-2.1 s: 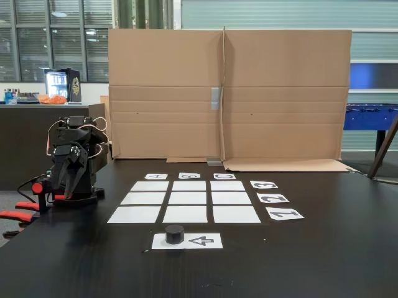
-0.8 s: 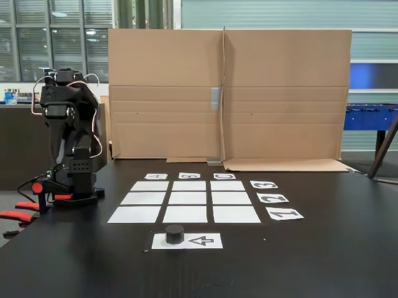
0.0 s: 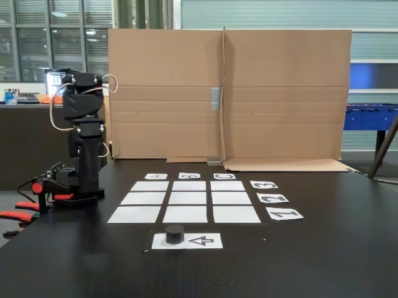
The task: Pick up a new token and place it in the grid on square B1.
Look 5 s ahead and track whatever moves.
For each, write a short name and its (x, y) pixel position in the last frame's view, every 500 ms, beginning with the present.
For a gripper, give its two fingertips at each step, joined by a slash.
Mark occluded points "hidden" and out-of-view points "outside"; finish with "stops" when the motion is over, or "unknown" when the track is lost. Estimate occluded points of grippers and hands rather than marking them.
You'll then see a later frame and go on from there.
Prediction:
black cylindrical token: (175, 235) (175, 235) (175, 235) (175, 235) (175, 235) (175, 235) (174, 234) (170, 227) (163, 198) (163, 163) (168, 150)
black robot gripper: (86, 178)/(88, 179) (121, 188)/(129, 189) (150, 202)/(162, 204) (162, 215)/(182, 219) (164, 225)/(184, 230) (166, 230)/(186, 237) (167, 232)/(187, 240) (166, 227)/(181, 234) (160, 199)/(174, 203) (158, 166)/(173, 166) (163, 154)/(178, 152)

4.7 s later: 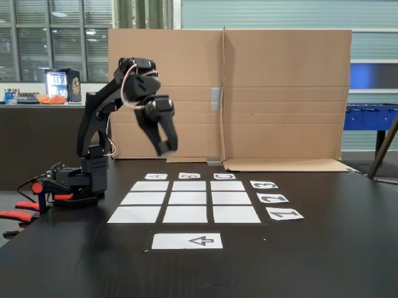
black cylindrical token: (165, 148) (171, 151) (173, 169) (174, 190) (177, 201) (181, 206) (182, 208) (183, 209) stops
black robot gripper: (159, 151)/(175, 150) (165, 156)/(181, 154) (168, 174)/(183, 173) (168, 194)/(182, 196) (171, 204)/(185, 207) (175, 209)/(190, 213) (176, 210)/(191, 214) (176, 211)/(192, 216) (176, 211)/(196, 216) (176, 205)/(201, 210) (180, 177)/(204, 175)

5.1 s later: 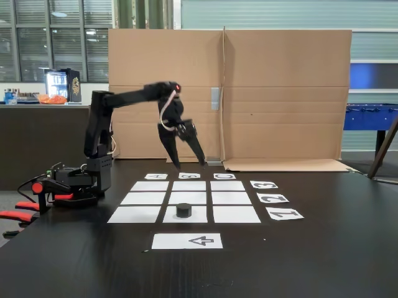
black robot gripper: (179, 169)/(204, 165) (164, 129)/(184, 114) (131, 107)/(139, 86) (99, 112)/(103, 103) (77, 118)/(79, 116) (70, 128)/(72, 126) (63, 164)/(65, 164) (67, 188)/(68, 188) (66, 191)/(68, 191) (66, 193)/(68, 193) (66, 194)/(68, 194)

